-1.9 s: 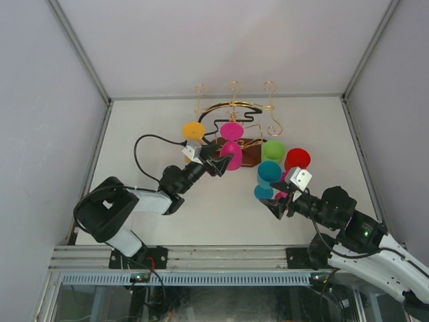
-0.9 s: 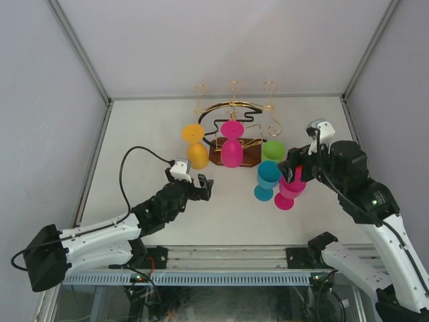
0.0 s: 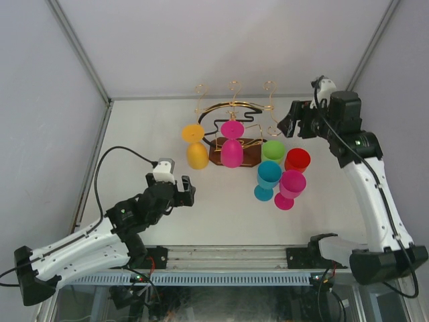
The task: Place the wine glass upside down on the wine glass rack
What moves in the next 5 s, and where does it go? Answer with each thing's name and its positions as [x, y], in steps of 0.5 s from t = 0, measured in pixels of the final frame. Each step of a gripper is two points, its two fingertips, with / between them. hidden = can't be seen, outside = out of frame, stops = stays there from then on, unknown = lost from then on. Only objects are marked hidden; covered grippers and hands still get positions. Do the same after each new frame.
gold wire rack with wooden base: [236, 133] [236, 133] [232, 133] [220, 134] [216, 135] [211, 136] [206, 138] stops
pink wine glass: [232, 144] [232, 144] [227, 144] [216, 146] [212, 147] [206, 149] [199, 151] stops
yellow wine glass: [196, 147] [196, 147] [192, 146] [181, 150] [177, 151] [171, 153] [164, 154] stops
robot's left gripper: [171, 186]/[194, 188] [166, 187]/[190, 189] [165, 187]/[188, 189] [162, 188]/[185, 189] [156, 188]/[180, 187] [156, 188]/[180, 188] [151, 187]/[175, 186] [142, 183]/[166, 180] stops
robot's right gripper: [279, 125]/[298, 123] [273, 110]/[280, 110] [265, 117]/[267, 117] [250, 116]/[252, 116] [247, 117]/[249, 117] [241, 122]/[242, 122] [236, 127]/[249, 125] [276, 131]/[299, 130] [278, 164]/[304, 162] [272, 178]/[298, 171] [259, 178]/[282, 168]

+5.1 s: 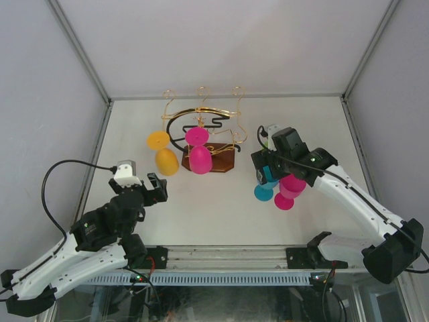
blue wine glass: [267, 179] [267, 179] [266, 180] [261, 181] [249, 184] [239, 184] [232, 183] [232, 181] [231, 185] [222, 199] [211, 205]
robot's left gripper: [140, 183]/[164, 180] [140, 183]/[164, 180] [139, 183]/[163, 179] [136, 184]/[159, 179] [148, 185]/[173, 183] [178, 179]/[200, 180] [188, 179]/[208, 181] [196, 179]/[208, 180] [203, 176]/[203, 176] [194, 179]/[194, 179] [186, 181]/[186, 181]
robot's right gripper: [258, 177]/[281, 167] [258, 178]/[280, 168] [256, 176]/[276, 167] [256, 176]/[274, 169] [245, 182]/[261, 174] [236, 181]/[249, 174] [237, 179]/[248, 171] [237, 177]/[248, 169] [237, 182]/[248, 173] [238, 193]/[252, 178] [250, 183]/[269, 168]

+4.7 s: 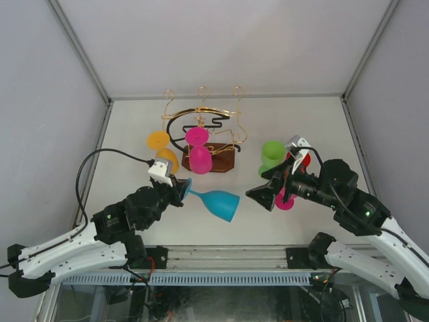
blue wine glass: [216, 203] [207, 208] [203, 217] [200, 223] [196, 229] [195, 230] [196, 230] [196, 231] [196, 233] [207, 228] [217, 223]
robot's left gripper: [188, 181]/[188, 181] [185, 181]/[185, 181] [188, 187]/[188, 187] [191, 196]/[191, 196] [192, 200]/[192, 200] [193, 201]/[193, 201] [197, 204]/[197, 204] [199, 204]/[199, 204] [200, 202]/[200, 204] [192, 180]/[200, 210] [194, 181]/[205, 209]
robot's right gripper: [246, 191]/[261, 174] [252, 180]/[272, 167] [234, 204]/[249, 181] [224, 219]/[233, 189] [224, 216]/[233, 184] [214, 220]/[217, 188] [206, 212]/[206, 195] [201, 202]/[201, 192] [198, 200]/[198, 199] [210, 196]/[210, 195] [235, 195]/[235, 194]

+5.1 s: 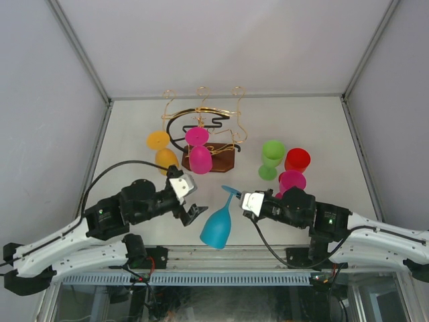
blue wine glass: [219, 222] [220, 223] [219, 222] [219, 221] [216, 217] [215, 213] [212, 208] [208, 200] [206, 200] stops
robot's left gripper: [194, 181]/[207, 206] [172, 172]/[194, 188] [173, 173]/[195, 188] [184, 175]/[204, 193] [185, 174]/[205, 190] [183, 172]/[204, 187] [187, 168]/[206, 183] [204, 175]/[217, 187] [213, 181]/[220, 189] [217, 184]/[220, 188] [219, 187]/[219, 187]
robot's right gripper: [237, 195]/[237, 194] [238, 196]/[238, 194] [238, 196]/[238, 194] [237, 195]/[238, 194] [233, 193]/[234, 192] [232, 190]/[232, 189] [230, 186]/[230, 185] [227, 182]/[227, 181] stops

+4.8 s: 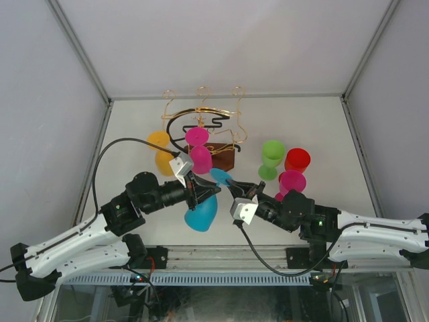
blue wine glass: [206, 203] [204, 202] [205, 198] [206, 193] [213, 185] [219, 178] [223, 172] [227, 164] [229, 160] [230, 155] [228, 153]
robot's left gripper: [219, 187]/[219, 187] [217, 186]/[217, 186] [214, 182]/[214, 182] [216, 178]/[216, 178] [220, 168]/[220, 168] [226, 162]/[226, 162] [230, 157]/[230, 157] [231, 149]/[231, 149] [232, 144]/[232, 144] [232, 142]/[232, 142] [231, 140]/[231, 140]
robot's right gripper: [225, 182]/[226, 181] [226, 189]/[228, 182] [230, 205]/[235, 186] [244, 189]/[252, 173] [269, 168]/[281, 156] [272, 175]/[284, 164] [273, 178]/[285, 166] [273, 179]/[284, 168] [272, 181]/[284, 169] stops

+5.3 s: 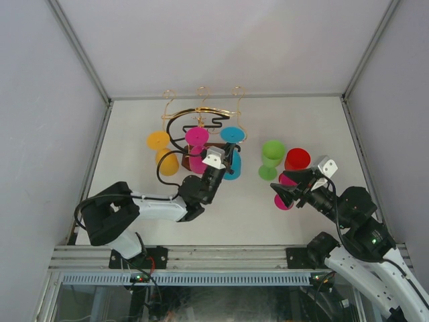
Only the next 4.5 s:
blue wine glass: [231, 154] [232, 151] [233, 149] [236, 147] [239, 146] [243, 148] [243, 151] [239, 153] [236, 155] [235, 154]
robot's left gripper: [233, 141]/[233, 141] [233, 137]/[233, 137] [235, 135]/[235, 135] [238, 133]/[238, 133] [242, 133]/[242, 133] [247, 136]/[247, 136] [246, 139]/[246, 139] [243, 142]/[243, 142] [239, 142]/[239, 142] [236, 141]/[236, 141]

